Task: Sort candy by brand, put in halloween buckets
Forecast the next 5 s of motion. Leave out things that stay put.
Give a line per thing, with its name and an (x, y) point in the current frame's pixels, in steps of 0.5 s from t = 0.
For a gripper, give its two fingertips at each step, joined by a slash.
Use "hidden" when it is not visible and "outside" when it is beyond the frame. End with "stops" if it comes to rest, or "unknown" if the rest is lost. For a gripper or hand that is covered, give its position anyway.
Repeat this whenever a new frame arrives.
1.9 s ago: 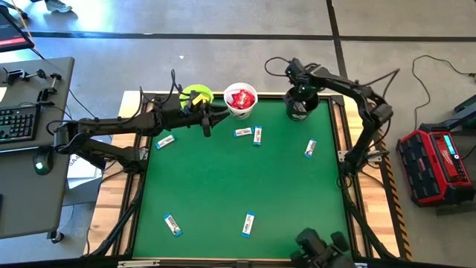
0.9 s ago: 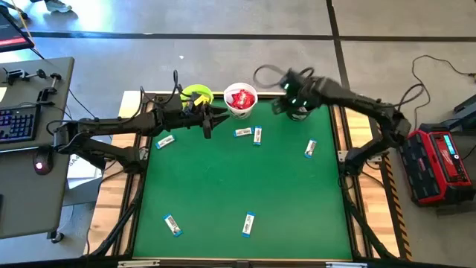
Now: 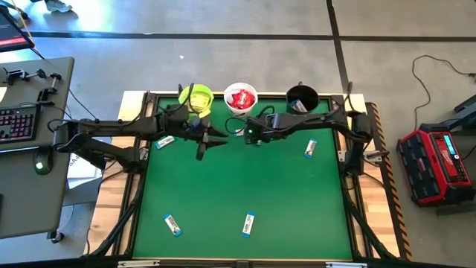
white and blue candy bar: (257, 136) (257, 136) (258, 136) (259, 136) hidden hidden (300, 105) (300, 107) (300, 107) (300, 107) hidden
robot's left gripper: (228, 136)/(228, 141) (219, 139)/(219, 141) (216, 137)/(216, 140) (216, 137)/(216, 140) (217, 137)/(216, 140) (217, 137)/(216, 139) (216, 137)/(216, 140) (215, 137)/(215, 139) (215, 136)/(215, 139) (207, 139)/(207, 141) (183, 141)/(183, 141)
robot's right gripper: (254, 138)/(267, 136) (252, 136)/(263, 135) (255, 136)/(261, 136) (258, 137)/(261, 136) (262, 130)/(262, 129) (287, 104)/(287, 104) (302, 95)/(302, 95) (299, 102)/(299, 102) (300, 105)/(304, 104) (298, 96)/(303, 95) (275, 103)/(275, 102)

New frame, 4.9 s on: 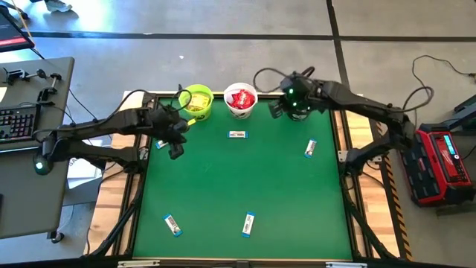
white and blue candy bar: (165, 141) (165, 141) (165, 141) (165, 141) (166, 143) (171, 145) (188, 140) (205, 128) (216, 117) (219, 116) (222, 114)
robot's left gripper: (187, 141)/(187, 141) (177, 136)/(179, 139) (170, 135)/(175, 142) (168, 135)/(173, 142) (168, 140)/(171, 144) (172, 141)/(174, 143) (189, 138)/(191, 139) (207, 120)/(209, 121) (215, 110)/(216, 111) (218, 112)/(219, 113) (219, 113)/(220, 115)
robot's right gripper: (279, 101)/(280, 101) (267, 113)/(267, 113) (266, 118)/(266, 118) (266, 118)/(266, 118) (266, 118)/(266, 118) (265, 121)/(265, 121) (228, 138)/(228, 138) (216, 136)/(218, 134) (216, 123)/(223, 117) (217, 120)/(224, 114) (220, 118)/(220, 118)

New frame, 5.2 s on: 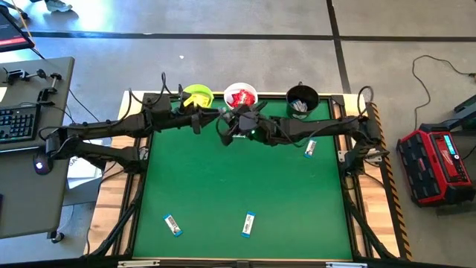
white and blue candy bar: (224, 112) (278, 107) (299, 105) (299, 105) (299, 104) hidden hidden (299, 104) stops
white and blue candy bar: (310, 148) (310, 148) (310, 148) (310, 148) (310, 148) (310, 148) (310, 148) (310, 148) (307, 148) (301, 148) (297, 148)
robot's right gripper: (224, 116)/(224, 116) (286, 94)/(286, 94) (303, 98)/(303, 98) (304, 104)/(305, 104) (297, 100)/(306, 100) (299, 118)/(307, 118) (303, 144)/(313, 148) (307, 148)/(313, 151) (307, 148)/(308, 149) (302, 146)/(302, 146) (294, 140)/(295, 141)

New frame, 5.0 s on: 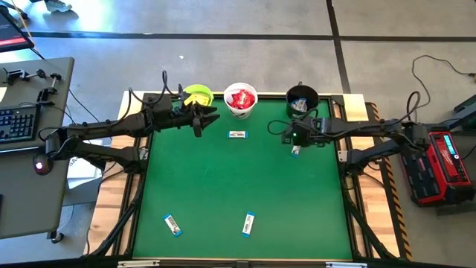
white and blue candy bar: (297, 148) (297, 148) hidden (303, 145) (303, 145) (303, 145) hidden hidden hidden (302, 106) (302, 106)
robot's right gripper: (294, 140)/(295, 141) (288, 153)/(299, 155) (292, 153)/(292, 153) (291, 149)/(291, 149) (291, 151)/(293, 143) (293, 151)/(294, 144) (293, 149)/(293, 149) (285, 142)/(285, 142) (285, 117)/(285, 117) (301, 88)/(301, 88) (296, 98)/(296, 98)

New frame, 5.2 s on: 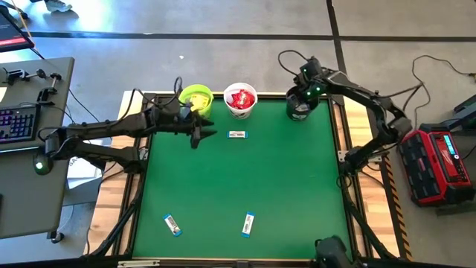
white and blue candy bar: (173, 225) (173, 225) (173, 225) (173, 225) (173, 225) (172, 226) (171, 227) (180, 222) (193, 210) (204, 195) (213, 182)
robot's left gripper: (215, 123)/(217, 131) (199, 172)/(199, 173) (171, 201)/(171, 201) (168, 209)/(162, 218) (172, 212)/(165, 221) (168, 214)/(163, 222) (163, 219)/(163, 220) (170, 220)/(170, 220) (187, 213)/(187, 213) (200, 199)/(200, 199) (206, 187)/(206, 187)
robot's right gripper: (293, 100)/(294, 99) (277, 116)/(277, 115) (268, 136)/(268, 136) (266, 146)/(266, 146) (264, 149)/(264, 149) (264, 149)/(264, 149) (264, 149)/(264, 149) (260, 155)/(260, 155) (251, 175)/(251, 170) (230, 182)/(228, 173) (222, 183)/(219, 174)

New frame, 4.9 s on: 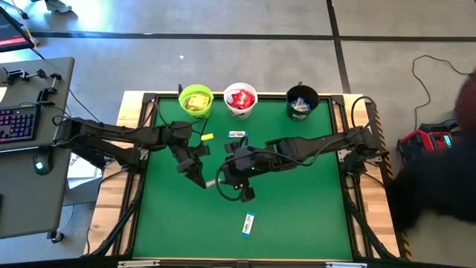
white and blue candy bar: (213, 182) (215, 179) (217, 179) (241, 157) hidden hidden hidden (299, 106) hidden (299, 105) (299, 105)
robot's left gripper: (205, 189)/(205, 189) (208, 184)/(208, 184) (211, 182)/(210, 182) (225, 151)/(223, 156) (228, 136)/(226, 142) (227, 137)/(226, 143) (228, 136)/(227, 142) (228, 134)/(227, 140) (228, 136)/(228, 138) (228, 140)/(228, 140) (228, 143)/(228, 144)
robot's right gripper: (222, 182)/(219, 173) (220, 181)/(218, 175) (220, 179)/(220, 178) (242, 158)/(242, 157) (272, 115)/(272, 114) (297, 101)/(297, 101) (300, 104)/(302, 103) (298, 94)/(305, 90) (285, 104)/(286, 103) (273, 125)/(273, 125) (271, 131)/(271, 131)

